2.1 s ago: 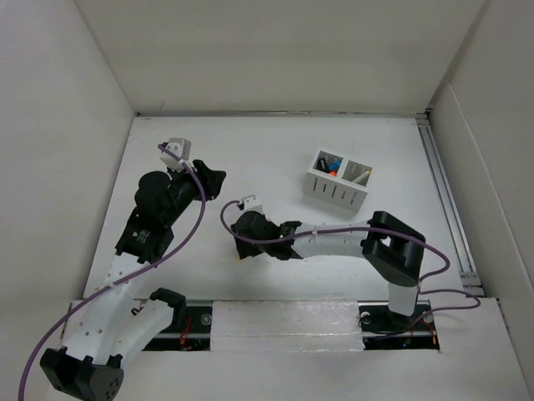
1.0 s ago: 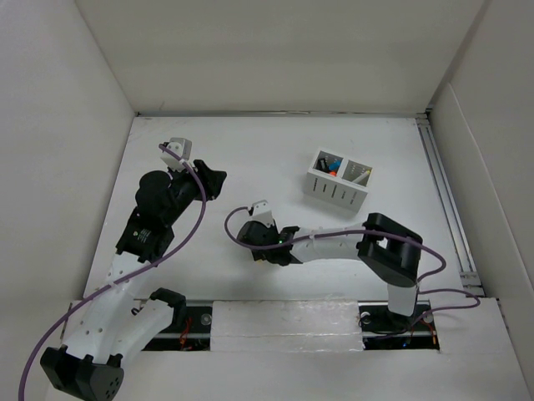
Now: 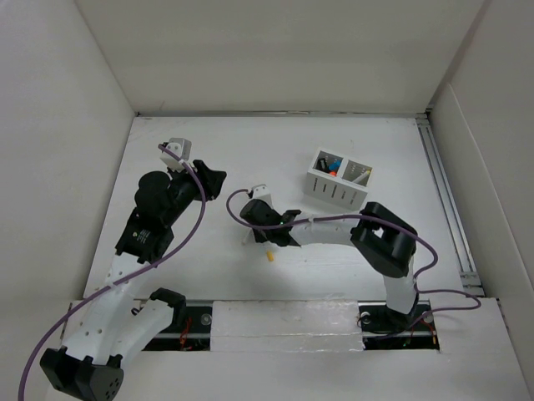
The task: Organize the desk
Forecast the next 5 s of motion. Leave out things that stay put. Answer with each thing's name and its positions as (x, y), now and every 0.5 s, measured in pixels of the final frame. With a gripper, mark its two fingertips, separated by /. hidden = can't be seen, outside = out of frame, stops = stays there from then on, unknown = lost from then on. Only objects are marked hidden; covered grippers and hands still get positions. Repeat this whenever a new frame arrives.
white marker with yellow cap: (265, 243) (284, 232) (323, 177) (361, 165) (364, 169) hidden hidden hidden (348, 173) stops
robot's right gripper: (258, 232)/(261, 231) (280, 217)/(280, 217) (326, 156)/(326, 156) (370, 144)/(370, 144) (377, 145)/(378, 145) (366, 153)/(366, 153) (346, 162)/(353, 165) (318, 169)/(319, 169) (256, 216)/(274, 212) (248, 218)/(265, 214) (247, 215)/(260, 212)

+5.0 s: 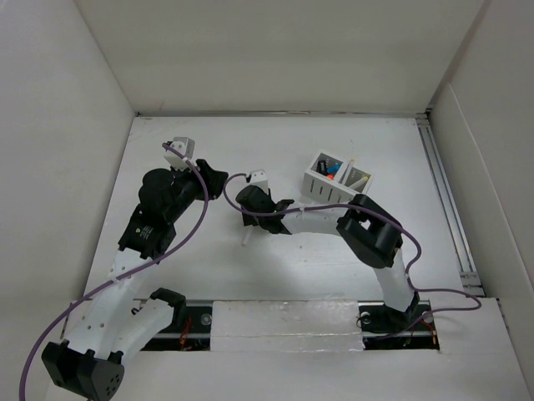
white marker with peach cap: (251, 229) (251, 229) (275, 236) (275, 237) (277, 233) (296, 206) (359, 163) hidden hidden hidden (345, 180)
robot's right gripper: (247, 215)/(260, 212) (255, 218)/(264, 216) (253, 220)/(263, 218) (261, 235)/(275, 230) (266, 230)/(268, 229) (290, 187)/(291, 187) (378, 137)/(379, 138) (369, 153)/(370, 154) (350, 154)/(364, 162) (295, 178)/(295, 178) (257, 220)/(257, 220)

